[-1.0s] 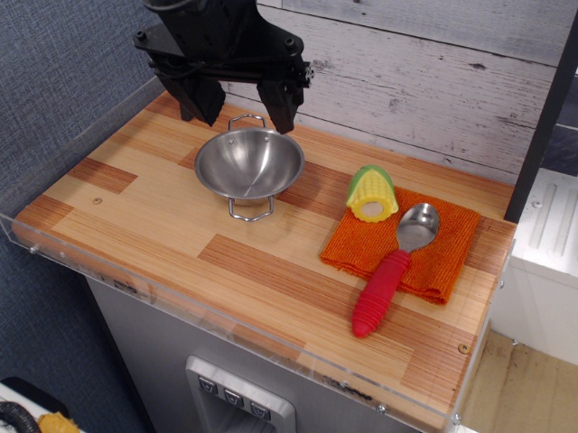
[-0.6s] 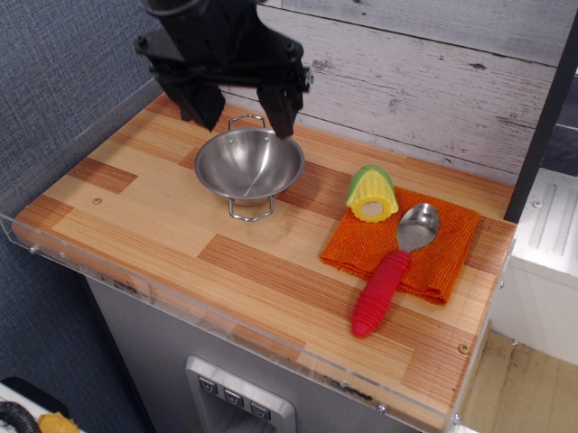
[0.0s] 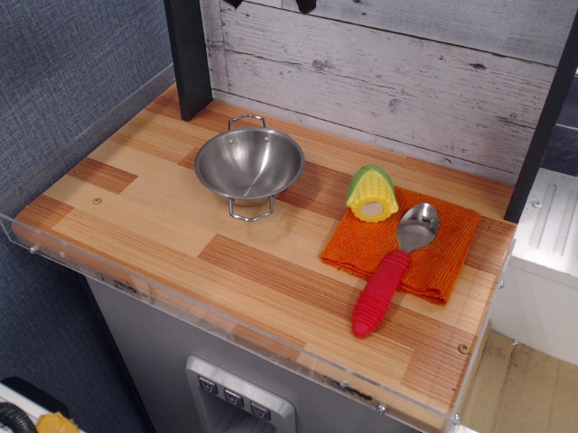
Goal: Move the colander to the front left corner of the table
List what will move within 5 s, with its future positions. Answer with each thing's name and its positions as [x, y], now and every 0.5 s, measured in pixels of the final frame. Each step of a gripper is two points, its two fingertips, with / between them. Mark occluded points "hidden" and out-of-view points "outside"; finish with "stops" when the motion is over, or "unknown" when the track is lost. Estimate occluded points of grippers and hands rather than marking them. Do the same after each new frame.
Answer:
steel colander: [249, 166] [249, 166] [249, 166] [249, 166] [249, 166] [247, 174] [243, 172] [242, 170] [249, 136] [227, 69] [143, 69]
black robot gripper: [235, 7]/[306, 13] [245, 74]/[310, 83] [255, 141]/[313, 152] [259, 172]/[314, 188] [261, 193]/[314, 214] [268, 204]/[300, 217] [269, 198]/[293, 210] [272, 187]/[290, 198] [279, 142]/[296, 153] [261, 69]/[281, 81] [177, 69]/[198, 78]

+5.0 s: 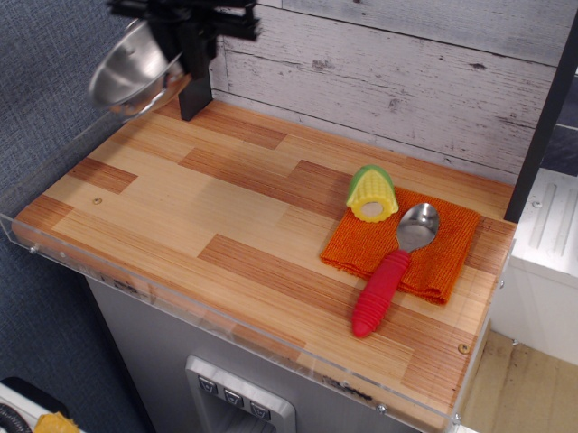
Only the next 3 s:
steel colander: [143, 69] [102, 109] [68, 136] [101, 175] [116, 204] [113, 214] [118, 215]
black robot gripper: [177, 69]/[198, 78] [138, 108]/[158, 119] [103, 136]/[123, 146] [135, 178]/[154, 187] [150, 207]/[167, 216] [139, 216]/[173, 228] [126, 218]/[190, 235]

